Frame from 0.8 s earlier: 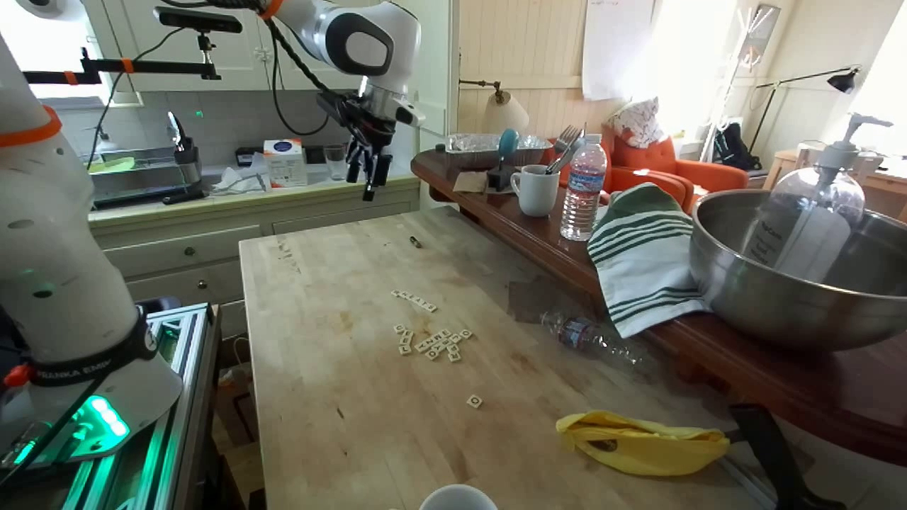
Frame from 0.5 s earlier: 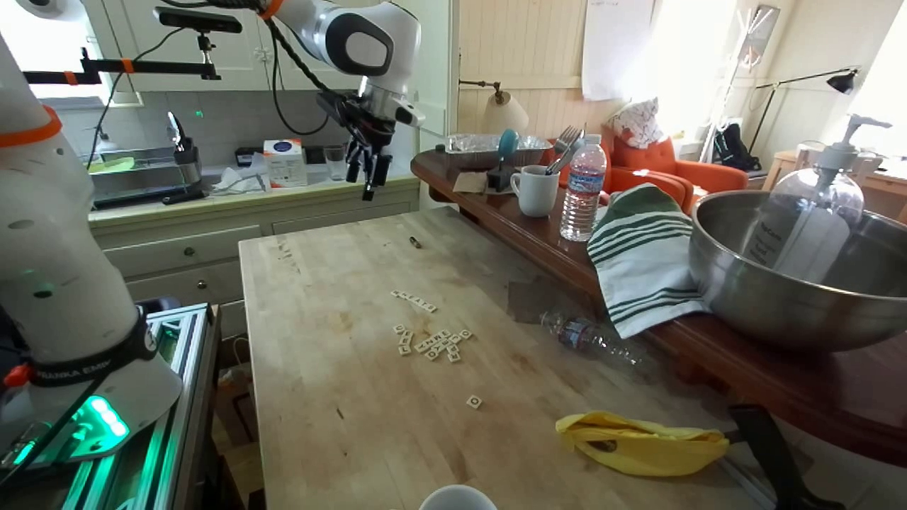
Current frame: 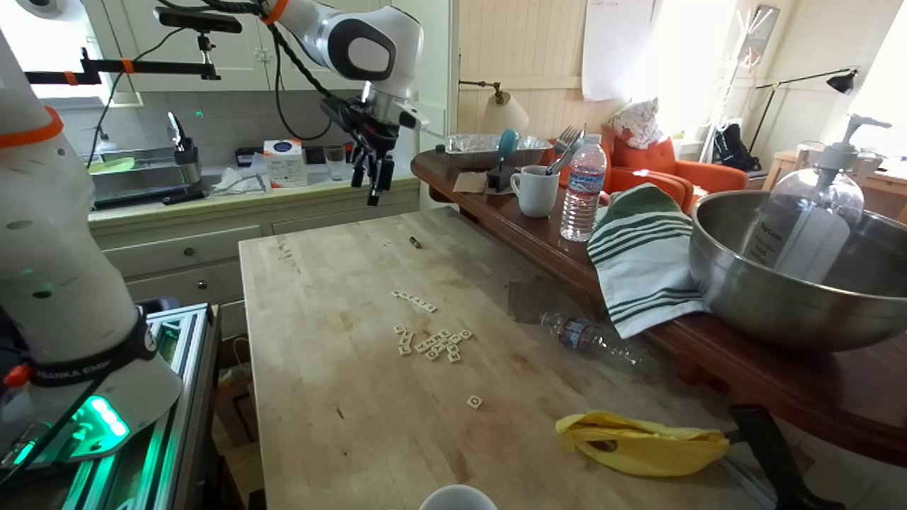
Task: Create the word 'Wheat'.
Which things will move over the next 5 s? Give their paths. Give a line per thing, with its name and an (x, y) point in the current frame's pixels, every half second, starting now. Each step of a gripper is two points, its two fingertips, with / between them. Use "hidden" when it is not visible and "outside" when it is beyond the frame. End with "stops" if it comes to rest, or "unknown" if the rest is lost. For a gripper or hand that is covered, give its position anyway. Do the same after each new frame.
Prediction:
gripper: (373, 205)/(358, 188) (373, 206)/(358, 189) (377, 208)/(360, 192) (426, 230)/(401, 217) (444, 264)/(415, 250) (438, 280)/(418, 270) (429, 292)/(427, 290) (431, 300)/(430, 300) (433, 303)/(433, 303) (432, 307)/(432, 307) (436, 323)/(435, 323)

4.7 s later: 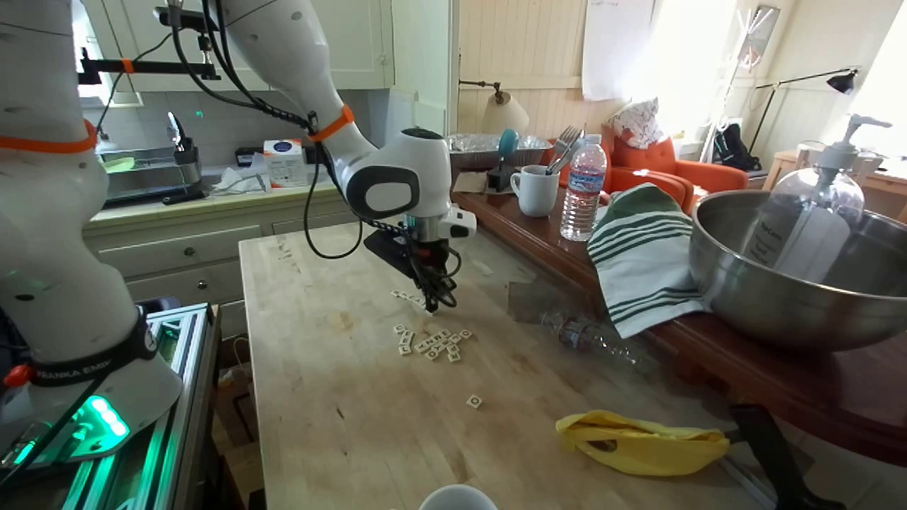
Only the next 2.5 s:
cream letter tile: (432, 312) (440, 323) (447, 334) stops
gripper: (433, 309)/(433, 309) (436, 333)/(436, 333) (440, 333)/(440, 332) (444, 278)/(439, 274) (424, 269)/(407, 253) (422, 266)/(399, 247)

